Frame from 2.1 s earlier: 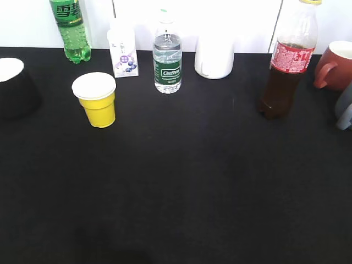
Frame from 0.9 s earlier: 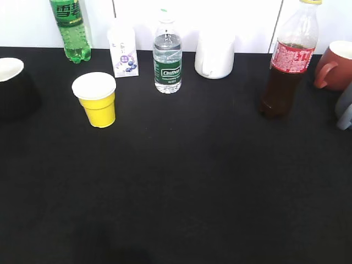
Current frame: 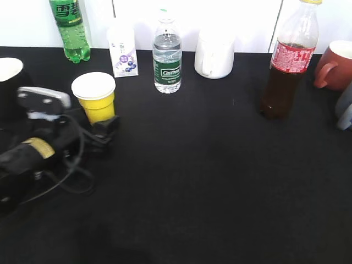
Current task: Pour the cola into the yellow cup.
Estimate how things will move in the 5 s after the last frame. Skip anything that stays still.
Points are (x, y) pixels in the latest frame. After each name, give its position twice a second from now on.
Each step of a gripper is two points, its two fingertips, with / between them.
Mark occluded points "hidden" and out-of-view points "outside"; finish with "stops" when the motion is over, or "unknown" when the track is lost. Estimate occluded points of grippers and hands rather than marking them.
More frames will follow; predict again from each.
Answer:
yellow paper cup: (96, 100) (95, 98) (90, 95) (86, 94) (85, 94) (85, 94) (85, 94) (96, 88) (201, 82) (213, 88) (213, 92)
cola bottle with red label: (289, 62) (289, 62) (289, 62) (289, 62) (289, 62) (289, 62) (292, 59) (287, 34) (287, 25) (285, 30) (285, 34)
robot's left gripper: (87, 115)/(115, 121) (103, 109)/(121, 112) (102, 102)/(119, 114) (101, 104)/(119, 116) (100, 104)/(118, 115) (100, 103)/(118, 115) (100, 104)/(118, 115) (110, 101)/(127, 114) (204, 95)/(222, 111) (211, 103)/(230, 119) (214, 105)/(232, 123)
robot's right gripper: outside outside outside outside (282, 95)/(312, 94) (267, 88)/(294, 85) (266, 82)/(282, 80) (262, 61)/(278, 54) (269, 47)/(284, 28) (280, 41)/(291, 17) (287, 36)/(295, 13)

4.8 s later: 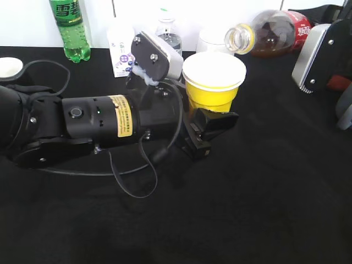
yellow paper cup: (213, 90) (214, 95) (213, 97) (217, 91) (184, 65) (110, 59) (80, 80) (82, 92) (82, 95) stops
cola bottle with red label: (285, 32) (285, 36) (285, 36) (287, 26) (296, 13) (301, 8) (301, 8) (301, 8) (301, 6) (288, 35) (276, 59)
robot's left gripper: (211, 103)/(230, 119) (212, 107)/(230, 125) (209, 110)/(226, 127) (216, 102)/(235, 120) (202, 84)/(219, 98) (102, 77)/(120, 84) (85, 94)/(104, 99) (86, 103)/(105, 107) (71, 111)/(97, 115) (48, 117)/(76, 124) (43, 72)/(74, 86)
robot's right gripper: (285, 37)/(295, 13) (290, 34)/(297, 11) (291, 28)/(297, 5) (288, 27)/(298, 3) (275, 28)/(293, 16) (276, 28)/(293, 17) (276, 28)/(293, 18) (275, 29)/(293, 19) (275, 28)/(293, 18) (265, 49)/(281, 44) (252, 83)/(266, 77)

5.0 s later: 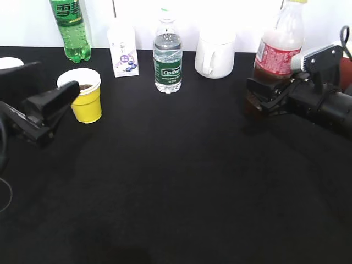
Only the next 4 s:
cola bottle with red label: (276, 59) (272, 64) stops
robot's left gripper: (43, 72)/(74, 86) (45, 72)/(75, 87) (43, 102)/(70, 111) outside/(25, 66) outside outside stops
robot's right gripper: (252, 83)/(266, 77) (248, 89)/(271, 80) (281, 108)/(309, 100) outside outside outside stops

